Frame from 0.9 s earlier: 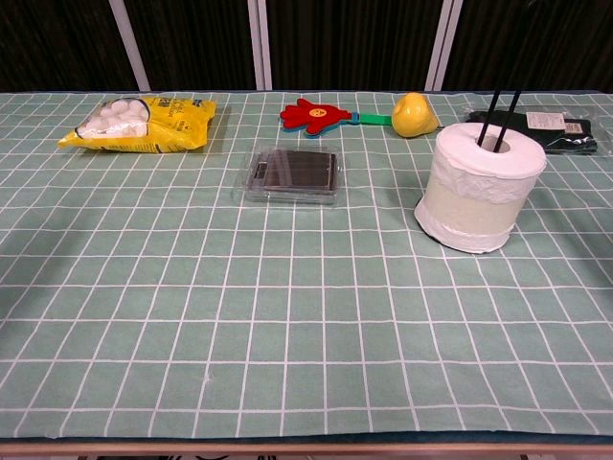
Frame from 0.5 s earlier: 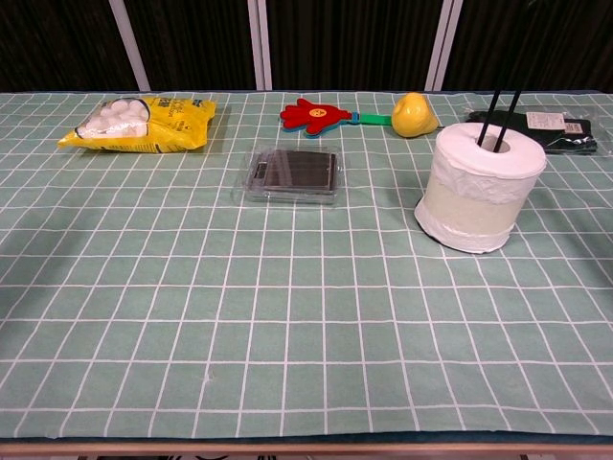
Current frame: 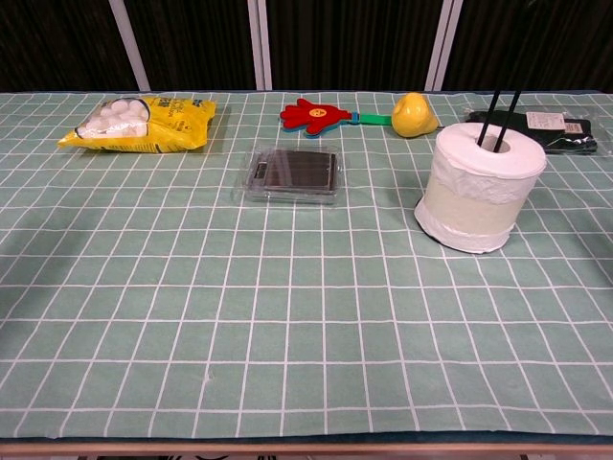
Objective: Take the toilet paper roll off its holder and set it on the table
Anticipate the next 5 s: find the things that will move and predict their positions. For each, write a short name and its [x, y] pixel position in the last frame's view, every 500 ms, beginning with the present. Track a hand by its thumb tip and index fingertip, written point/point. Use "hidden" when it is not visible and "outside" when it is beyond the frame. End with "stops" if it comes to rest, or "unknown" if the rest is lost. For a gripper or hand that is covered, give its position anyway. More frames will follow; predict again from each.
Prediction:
white toilet paper roll: [480, 188] [480, 188] [480, 188] [480, 188] [480, 188] [477, 187] [470, 182] [478, 166] [497, 116] [548, 5] hidden
black wire roll holder: [482, 161] [482, 161] [482, 161] [482, 161] [482, 161] [481, 160] [475, 159] [476, 156] [476, 155] [487, 147] [484, 147]
black five-fingered robot hand: outside outside [579, 218]/[605, 150] [540, 201]/[568, 133] [507, 196]/[530, 131] [482, 191]/[495, 131] [466, 180]/[476, 124] [475, 158]/[488, 109] [498, 105]/[517, 59] outside outside

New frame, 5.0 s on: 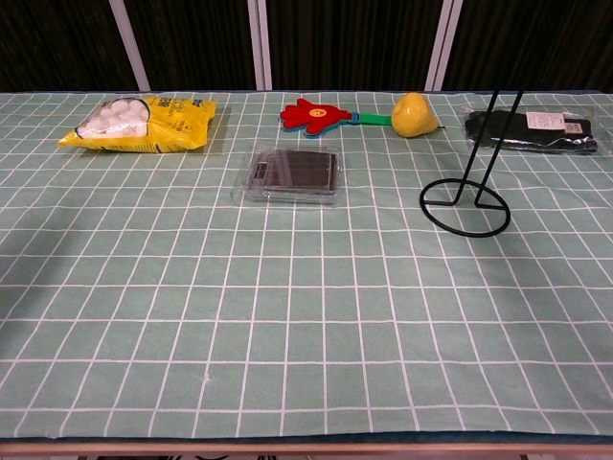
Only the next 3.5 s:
white toilet paper roll: hidden hidden hidden [605, 172] [563, 208] [533, 254] [543, 256] [545, 260]
black five-fingered robot hand: outside outside outside outside outside [543, 265]/[536, 184] [590, 248]/[579, 154] outside

